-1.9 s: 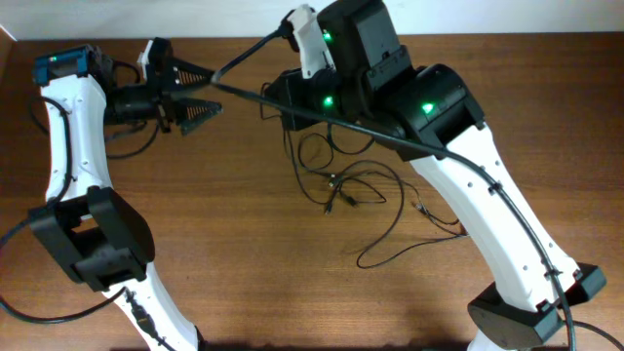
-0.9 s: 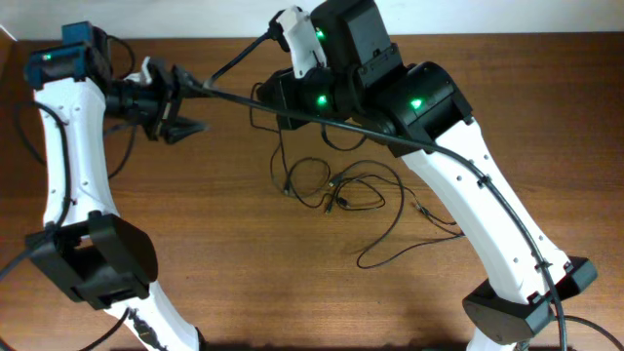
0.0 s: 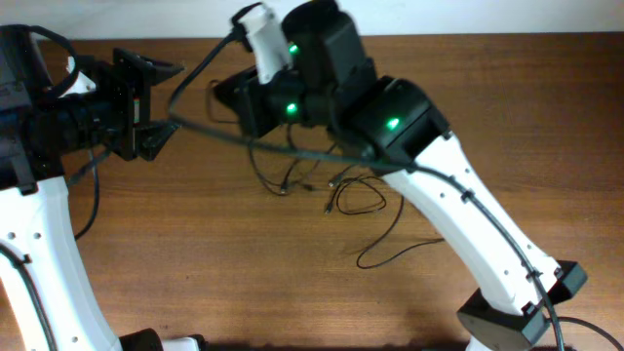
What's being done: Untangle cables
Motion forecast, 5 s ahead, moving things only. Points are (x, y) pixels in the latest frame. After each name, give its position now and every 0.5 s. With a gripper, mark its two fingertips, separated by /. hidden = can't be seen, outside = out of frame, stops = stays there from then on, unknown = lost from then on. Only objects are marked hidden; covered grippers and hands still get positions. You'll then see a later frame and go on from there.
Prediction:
medium black cable: (265, 146) (237, 162) (241, 161) (246, 160) (232, 152) (232, 151) (195, 117) (178, 84) (217, 62) (165, 67) (154, 73)
robot's left gripper: (180, 119)/(183, 68) (193, 107)/(192, 74) (190, 97)/(189, 73) (198, 101)/(196, 69) (197, 88)/(197, 82) (175, 76)/(175, 76) outside outside outside (8, 46)/(48, 15) (79, 72)/(104, 55)
robot's right gripper: (210, 95)/(210, 94) (195, 102)/(196, 102) (194, 102)/(194, 102) (194, 102)/(194, 102) (193, 104)/(193, 104) (193, 135)/(240, 110) (228, 144)/(280, 122) (261, 169)/(313, 147) (273, 177)/(326, 155) (283, 188)/(335, 164) (283, 188)/(335, 164)

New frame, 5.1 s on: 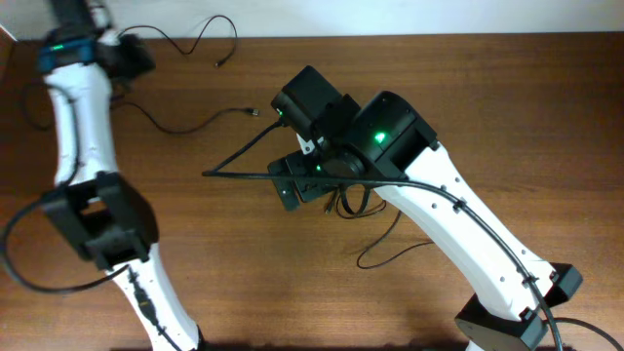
medium black cable: (152, 74) (156, 78) (154, 75) (144, 61) (140, 56) stops
robot's left gripper: (124, 74)/(152, 59) (163, 135)/(196, 111) (180, 136)/(195, 120) (172, 90)/(172, 90) (109, 75)/(135, 43) (139, 88)/(166, 59) (171, 71)/(223, 59) (203, 168)/(257, 167) (223, 203)/(271, 198) (204, 196)/(251, 178) (172, 206)/(214, 176)
robot's right gripper: (283, 188)/(335, 165) (284, 189)/(337, 166) (284, 189)/(336, 166) (289, 194)/(341, 171) (289, 195)/(341, 172) (320, 175)/(374, 161) (382, 159)/(440, 149) (424, 218)/(485, 215) (391, 243)/(427, 249) (385, 238)/(435, 257) (373, 252)/(401, 272)

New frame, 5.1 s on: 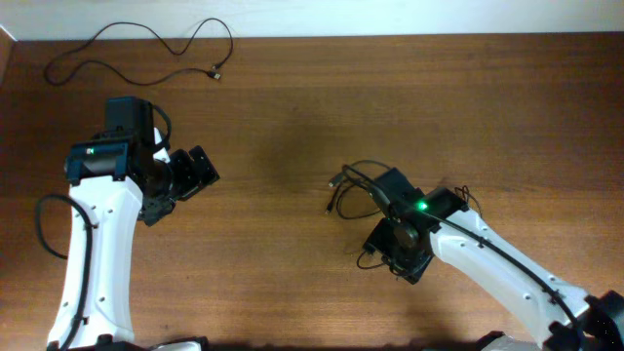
thick black cable: (395, 216) (393, 220) (375, 184) (436, 161) (410, 176) (384, 191) (371, 240) (375, 243) (378, 246) (378, 246) (363, 213)
thin black cable: (402, 205) (402, 205) (355, 202) (397, 201) (385, 207) (372, 213) (384, 219) (386, 221) (388, 222) (388, 222) (378, 207)
robot's left gripper: (172, 206)/(214, 176) (172, 206)/(214, 176) (172, 207)/(214, 177) (172, 208)/(214, 179) (172, 209)/(214, 179) (184, 209)/(218, 184) (246, 184)/(280, 179) (247, 197)/(286, 196) (303, 251)/(343, 267) (335, 270)/(353, 278) (344, 204)/(344, 204)
robot's right gripper: (372, 253)/(398, 272) (384, 264)/(384, 264) (392, 146)/(392, 146) (452, 99)/(452, 99) (462, 140)/(462, 140) (417, 104)/(418, 104) (352, 123)/(375, 128) (399, 112)/(457, 126) (453, 96)/(515, 115) (462, 94)/(524, 114) (462, 94)/(524, 114)

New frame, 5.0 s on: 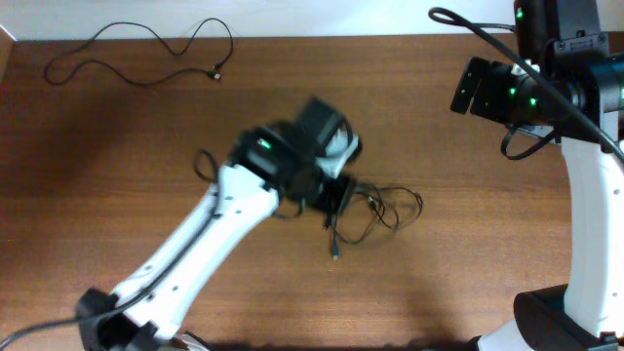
thick black cable: (363, 213) (348, 172) (335, 137) (322, 102) (340, 119) (342, 122) (254, 120) (231, 115) (248, 106) (255, 104) (255, 109)
thin black cable: (378, 207) (359, 186) (345, 167) (331, 148) (345, 164) (339, 166) (275, 164) (258, 166) (278, 169) (282, 171) (300, 176)
robot's left gripper: (344, 204)/(344, 204) (322, 79)/(322, 79) (326, 85)/(326, 85) (310, 59)/(310, 59) (330, 66)/(330, 66) (350, 83)/(350, 83) (216, 72)/(216, 72) (236, 34)/(236, 34) (237, 28)/(237, 28) (239, 26)/(239, 26) (222, 36)/(222, 36)
robot's right gripper: (462, 94)/(524, 114) (462, 94)/(524, 115) (447, 88)/(505, 110) (372, 100)/(420, 118) (335, 86)/(383, 102) (369, 76)/(388, 84) (379, 94)/(398, 99) (288, 85)/(316, 86) (246, 81)/(282, 85) (240, 67)/(277, 78) (279, 93)/(283, 95)

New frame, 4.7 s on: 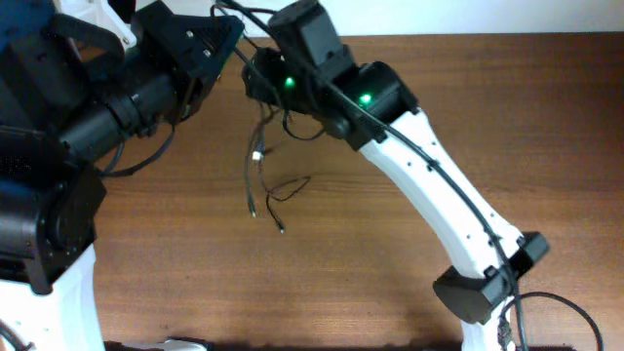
thick black cable: (255, 105) (255, 112) (143, 134) (101, 126) (159, 95) (182, 73) (191, 68) (192, 74) (185, 89) (162, 102) (140, 116)
thin black cable: (279, 172) (314, 179) (360, 175) (378, 165) (382, 172) stops
robot's left gripper: (240, 27)/(240, 27) (154, 52)/(154, 52) (19, 109)/(19, 109) (82, 63)/(82, 63) (121, 39)/(121, 39) (126, 15)/(126, 15) (131, 13)/(131, 13) outside (134, 28)/(134, 28) (59, 74)/(59, 74) (15, 144)/(43, 105)
robot's right gripper: (246, 72)/(265, 79) (305, 116)/(309, 116) (398, 113)/(398, 113) (393, 113)/(420, 119) (377, 118)/(426, 128) stops

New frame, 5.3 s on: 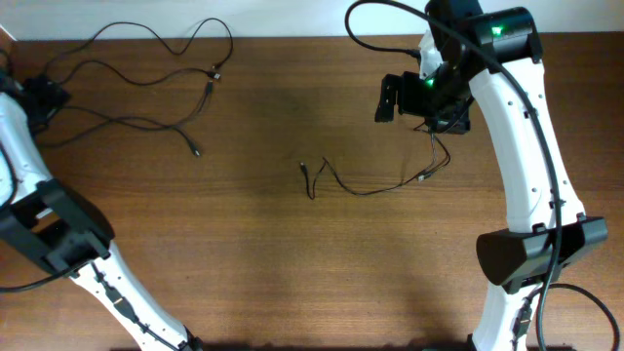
robot's left gripper: (37, 129)/(65, 97) (159, 83)/(159, 83) (194, 91)/(194, 91) (211, 108)/(211, 108) (184, 97)/(184, 97) (230, 60)/(230, 60) (259, 114)/(259, 114) (234, 175)/(234, 175) (161, 183)/(208, 163) (170, 189)/(216, 169) (184, 185)/(231, 170)
robot's right gripper: (377, 118)/(426, 128) (377, 118)/(426, 128) (377, 118)/(426, 128) (377, 118)/(426, 128) (377, 118)/(426, 128) (377, 118)/(426, 128) (377, 118)/(426, 128) (377, 118)/(426, 128) (377, 118)/(426, 128) (377, 118)/(426, 128) (394, 136)/(446, 142)

